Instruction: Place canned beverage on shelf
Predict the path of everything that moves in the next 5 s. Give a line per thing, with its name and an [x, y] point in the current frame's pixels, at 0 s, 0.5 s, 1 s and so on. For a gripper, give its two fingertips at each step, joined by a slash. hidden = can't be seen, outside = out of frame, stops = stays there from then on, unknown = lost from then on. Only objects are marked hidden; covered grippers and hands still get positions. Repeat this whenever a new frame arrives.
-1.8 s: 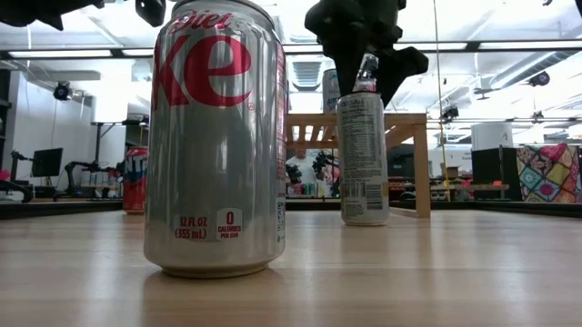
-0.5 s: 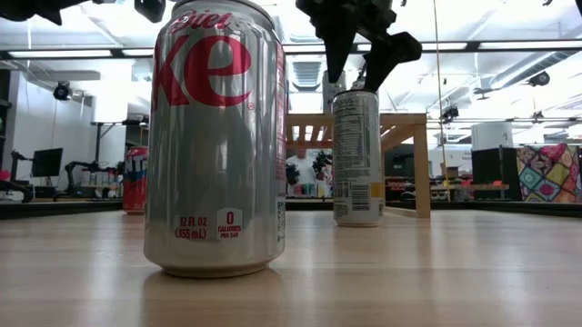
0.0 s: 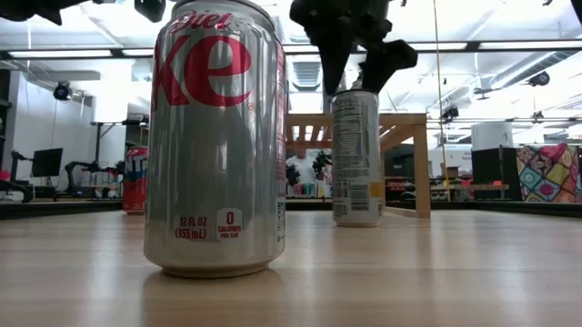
slim white and yellow beverage can: [356, 158] [354, 158] [352, 147] [326, 96] [300, 44] [288, 23] [274, 11] [260, 3] [244, 0] [188, 0] hidden
robot's left gripper: outside outside outside outside [224, 16]/outside [244, 47]/[231, 34] [245, 46]/[228, 30] [244, 46]/[229, 29] [243, 32]/[229, 17] outside outside
robot's right gripper: [335, 95]/[364, 107] [336, 129]/[363, 135] [338, 119]/[357, 123] [311, 51]/[326, 64] [280, 14]/[296, 28] [273, 12]/[290, 27] [261, 1]/[278, 17] outside/[270, 8] outside/[269, 0] outside outside

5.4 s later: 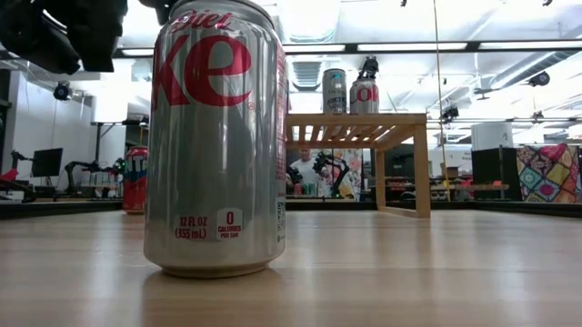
slim white and yellow beverage can: hidden hidden hidden [184, 2] hidden hidden hidden hidden [314, 44] [313, 54] [312, 65]
robot's left gripper: outside outside outside outside outside outside outside outside outside outside [194, 10]/[196, 8]
robot's right gripper: outside outside outside outside outside outside outside [292, 12]/[312, 19] [295, 25]/[316, 33] [291, 32]/[313, 40] [297, 44]/[320, 50]

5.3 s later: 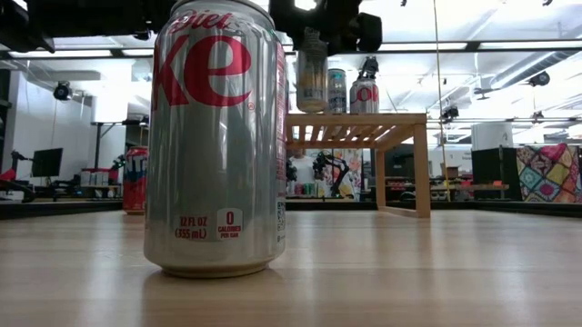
robot's right gripper: [300, 48]/[323, 53] [300, 55]/[324, 59] [301, 56]/[324, 60] [301, 57]/[325, 61] [300, 58]/[327, 62] [300, 59]/[328, 64] [300, 60]/[328, 64] [300, 61]/[328, 66] [296, 59]/[329, 64] [291, 42]/[325, 45] [285, 3]/[318, 4]

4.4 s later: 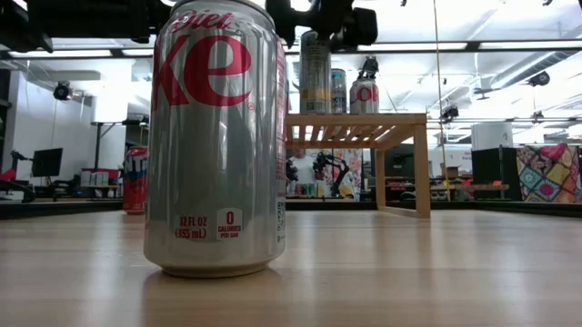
robot's left gripper: [193, 17]/[198, 16] [193, 14]/[198, 13] [210, 12]/outside [246, 20]/[248, 10] [270, 26]/[273, 21] [287, 36]/[288, 35] [299, 51]/[300, 51] [298, 56]/[298, 56] [295, 62]/[295, 62] [294, 62]/[294, 62] [290, 65]/[290, 65]
robot's right gripper: [292, 47]/[326, 51] [286, 12]/[319, 14] outside outside [351, 26]/[351, 26] [341, 48]/[341, 49] [338, 68]/[338, 68] [329, 73]/[329, 74] [328, 74]/[328, 74] [328, 73]/[328, 73] [326, 68]/[326, 68]

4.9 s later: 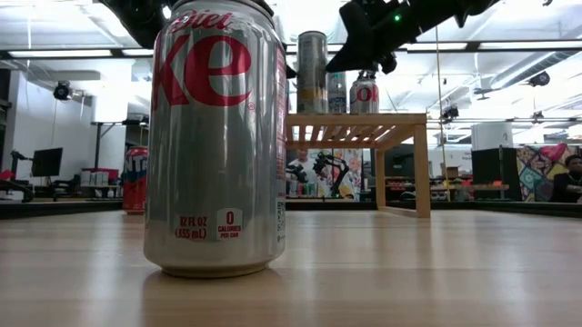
robot's right gripper: [326, 69]/[327, 69] [328, 67]/[328, 68] [335, 69]/[335, 69] [333, 63]/[333, 63] [324, 68]/[325, 68] [322, 64]/[322, 64] [325, 62]/[325, 62] [325, 68]/[325, 68] [320, 65]/[321, 65] [320, 48]/[321, 48] [323, 23]/[323, 23]

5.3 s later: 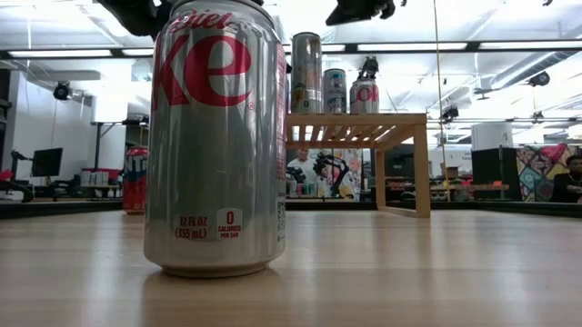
robot's right gripper: [327, 25]/[327, 25] [327, 53]/[327, 53] [321, 62]/[321, 62] [322, 61]/[322, 61] [321, 67]/[322, 67] [321, 63]/[321, 63] [326, 59]/[326, 59] [324, 60]/[324, 60] [319, 53]/[319, 53] [331, 61]/[331, 61] [322, 64]/[322, 64]

